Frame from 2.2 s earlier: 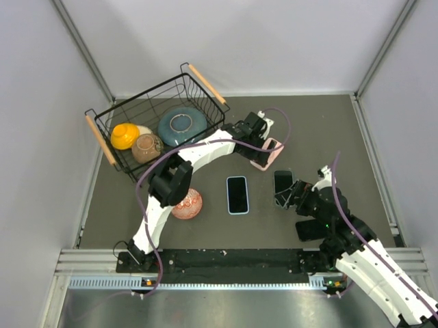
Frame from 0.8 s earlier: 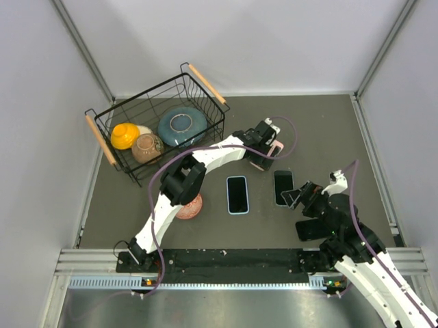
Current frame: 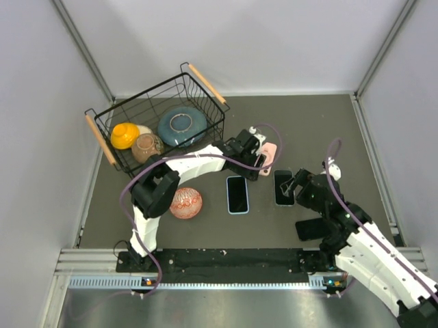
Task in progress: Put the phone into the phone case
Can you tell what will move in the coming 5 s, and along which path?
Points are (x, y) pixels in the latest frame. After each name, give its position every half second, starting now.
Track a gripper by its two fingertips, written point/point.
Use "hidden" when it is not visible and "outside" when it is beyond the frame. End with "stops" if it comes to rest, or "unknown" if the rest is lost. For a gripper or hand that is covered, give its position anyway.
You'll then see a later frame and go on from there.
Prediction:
pink phone case: (267, 159) (264, 159) (265, 160) (264, 161) (260, 164) (252, 170) (255, 175) (255, 172) (253, 173) stops
phone in light blue case: (237, 195) (237, 195) (237, 195) (237, 195) (237, 196) (234, 202) stops
robot's left gripper: (243, 172)/(256, 179) (250, 163)/(269, 170) (250, 166)/(269, 173) (251, 165)/(267, 172) (246, 170)/(262, 177) (240, 179)/(256, 184) (244, 185)/(259, 189) (244, 184)/(259, 187) (232, 166)/(250, 169) (223, 159)/(237, 158) (228, 172)/(238, 170)
robot's right gripper: (283, 186)/(301, 195) (289, 179)/(305, 188) (290, 181)/(307, 190) (291, 182)/(308, 192) (284, 188)/(300, 199) (277, 169)/(289, 180) (263, 166)/(272, 175) (260, 166)/(260, 166) (262, 141)/(262, 141) (252, 180)/(252, 179) (248, 180)/(248, 179)

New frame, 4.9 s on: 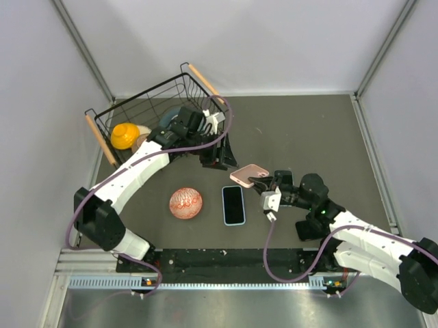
pink phone case: (249, 176) (252, 175) (253, 169) (252, 165) (250, 163) (247, 162) stops
robot's left gripper: (227, 168)/(238, 167) (235, 177)/(236, 177) (239, 174)/(239, 174) (236, 167)/(236, 167) (230, 167)/(230, 167) stops
robot's right gripper: (248, 180)/(248, 180) (248, 181)/(248, 180) (249, 193)/(259, 167) (271, 167)/(290, 166) (302, 194)/(316, 216) (315, 203)/(322, 229) (314, 206)/(322, 231) (312, 215)/(321, 237) (310, 219)/(319, 241) (307, 219)/(314, 241) (305, 218)/(310, 239)

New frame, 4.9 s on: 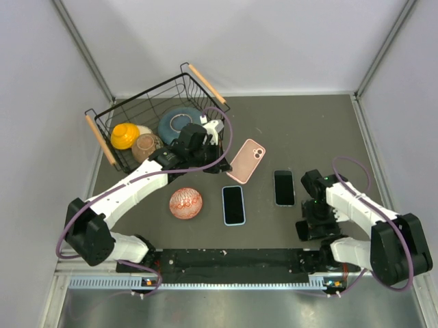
pink phone case: (246, 161) (246, 161) (247, 162) (247, 161) (246, 161) (252, 168) (258, 180) (260, 186) stops
black phone: (317, 228) (320, 224) (323, 220) (324, 219) (323, 218) (323, 215) (321, 204) (311, 191) (285, 181) (266, 179) (262, 182)
robot's left gripper: (230, 169)/(230, 169) (231, 168)/(231, 168) (231, 169)/(231, 169) (230, 168)/(230, 168) (230, 169)/(230, 169) (237, 176)/(237, 176) (248, 187)/(248, 187) (244, 197)/(254, 196) (230, 178)/(244, 177) (205, 174)/(219, 173) (204, 175)/(219, 175)
robot's right gripper: (306, 218)/(311, 239) (306, 215)/(311, 233) (324, 208)/(325, 214) (326, 206)/(328, 229) (320, 206)/(323, 229) (320, 209)/(323, 225) (312, 199)/(323, 213) (308, 189)/(321, 200) (276, 176)/(290, 183) (252, 174)/(267, 180) (252, 180)/(267, 186)

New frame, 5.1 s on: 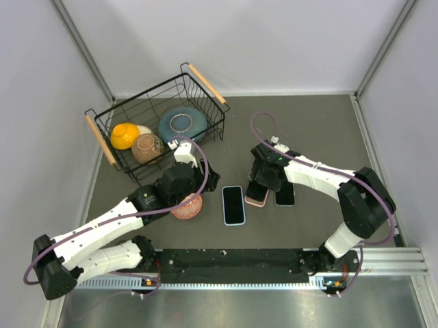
robot's left gripper: (204, 176)/(219, 175) (204, 175)/(218, 175) (203, 176)/(218, 175) (205, 176)/(219, 175) (209, 172)/(223, 171) (226, 175)/(237, 174) (237, 181)/(246, 179) (244, 183)/(250, 182) (247, 184)/(249, 183) (244, 189)/(250, 187) (240, 178)/(248, 177)
robot's right gripper: (252, 181)/(267, 187) (253, 185)/(268, 191) (252, 185)/(272, 192) (251, 183)/(271, 188) (250, 186)/(267, 187) (249, 190)/(269, 191) (249, 188)/(267, 190) (249, 184)/(267, 188) (249, 178)/(263, 185) (250, 181)/(259, 187) (255, 182)/(264, 186)

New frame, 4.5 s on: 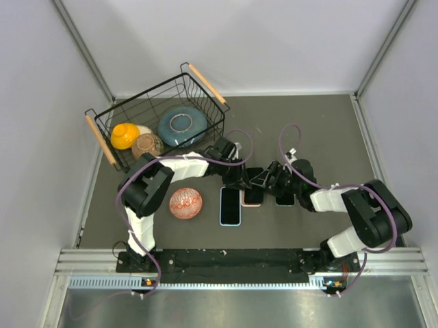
robot's left gripper: (244, 188)/(250, 187) (241, 178)/(248, 177) (240, 182)/(247, 181) (241, 182)/(246, 182) (242, 184)/(246, 184) (241, 185)/(246, 184) (242, 185)/(246, 184) (243, 186)/(247, 185) (240, 182)/(250, 180) (240, 166)/(249, 165) (244, 166)/(247, 166)
robot's right gripper: (251, 181)/(260, 188) (256, 183)/(264, 187) (257, 184)/(260, 185) (252, 183)/(263, 185) (250, 185)/(264, 189) (251, 180)/(260, 186) (252, 181)/(255, 185) (256, 185)/(257, 186) (258, 183)/(258, 183) stops

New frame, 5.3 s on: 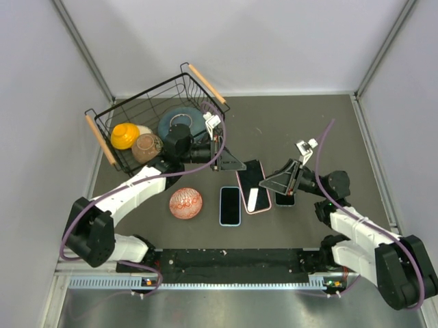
robot's left gripper: (245, 167)/(246, 167) (247, 169)/(248, 169) (247, 173)/(248, 171) (247, 175)/(248, 174) (245, 176)/(248, 173) (247, 175)/(247, 174) (247, 173)/(248, 173) (251, 175)/(252, 175) stops
robot's right gripper: (260, 181)/(259, 180) (258, 178)/(258, 178) (257, 177)/(257, 177) (256, 176)/(256, 176) (256, 177)/(256, 177) (257, 176)/(256, 177) (256, 172)/(256, 172) (259, 169)/(259, 169) (263, 167)/(264, 165) (265, 163)/(265, 163) (264, 173)/(271, 169)

